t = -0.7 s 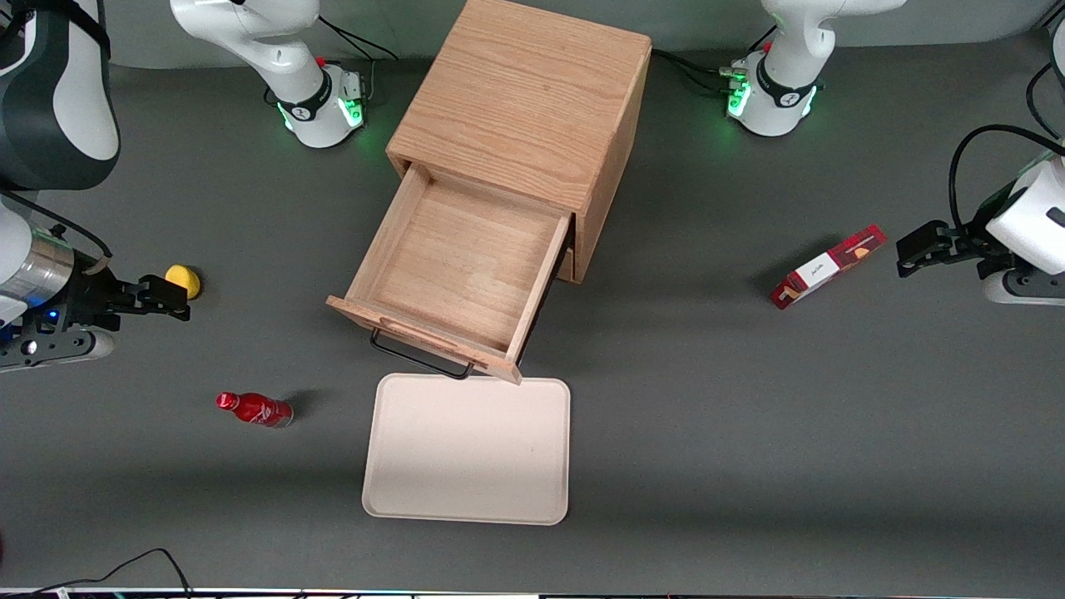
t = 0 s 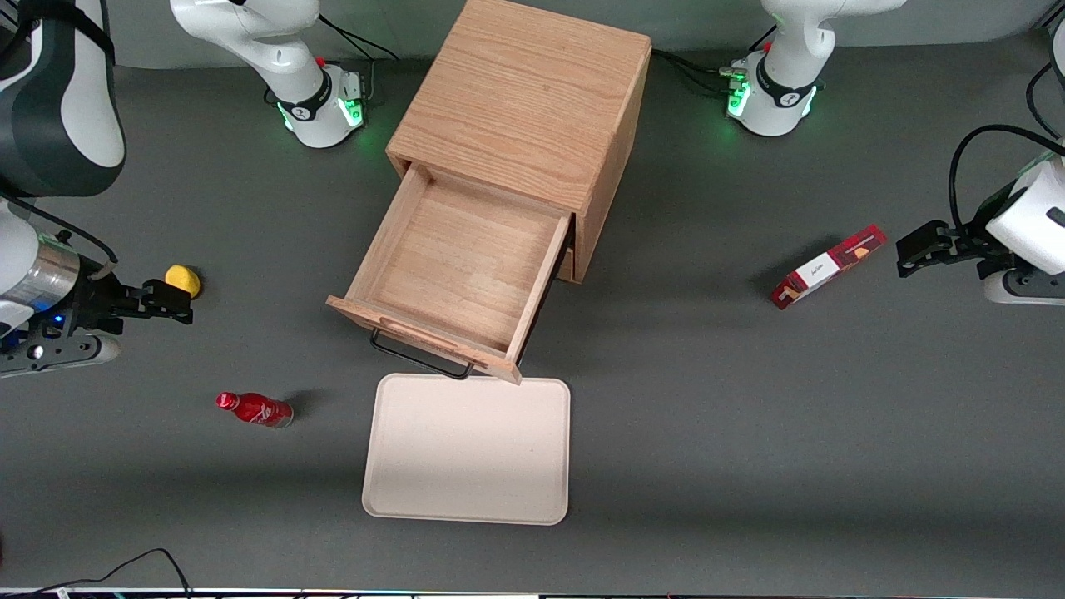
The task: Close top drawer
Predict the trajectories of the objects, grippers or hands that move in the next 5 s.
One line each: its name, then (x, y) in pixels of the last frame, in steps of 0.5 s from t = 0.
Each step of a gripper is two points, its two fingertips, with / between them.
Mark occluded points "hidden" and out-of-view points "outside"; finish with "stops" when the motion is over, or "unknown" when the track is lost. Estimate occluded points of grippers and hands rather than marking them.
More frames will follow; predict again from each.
wooden top drawer: (459, 270) (459, 270) (459, 270) (459, 270) (459, 270) (462, 266) (465, 262) (468, 253) (474, 237) (482, 220) (489, 204)
gripper: (124, 329)/(188, 320) (160, 383)/(221, 347) (282, 408)/(328, 363) (336, 402)/(373, 356) (368, 394)/(401, 348) (378, 393)/(409, 348) (386, 390)/(416, 346) (393, 382)/(422, 336) (399, 362)/(427, 316) (415, 335)/(440, 288) (424, 315)/(448, 268)

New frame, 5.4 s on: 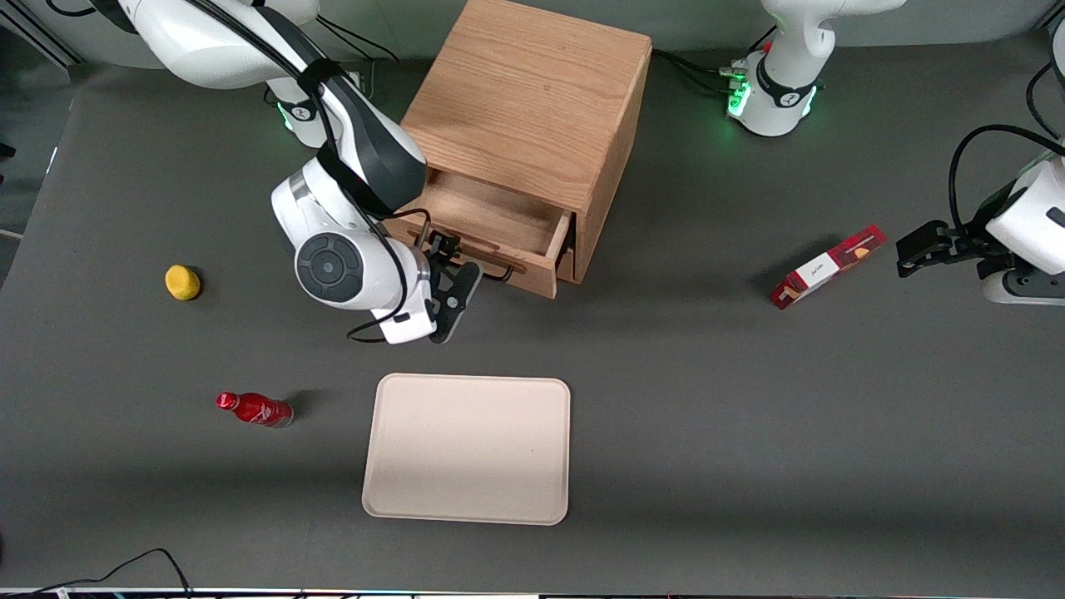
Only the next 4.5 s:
wooden top drawer: (494, 191) (502, 173) (509, 156) stops
gripper: (430, 302)/(454, 256) (443, 279)/(466, 234) (452, 261)/(475, 216) (454, 258)/(477, 213) (454, 248)/(478, 201) (442, 237)/(469, 188) (351, 268)/(392, 225) (206, 293)/(265, 268) (89, 284)/(154, 274) (83, 253)/(145, 245)

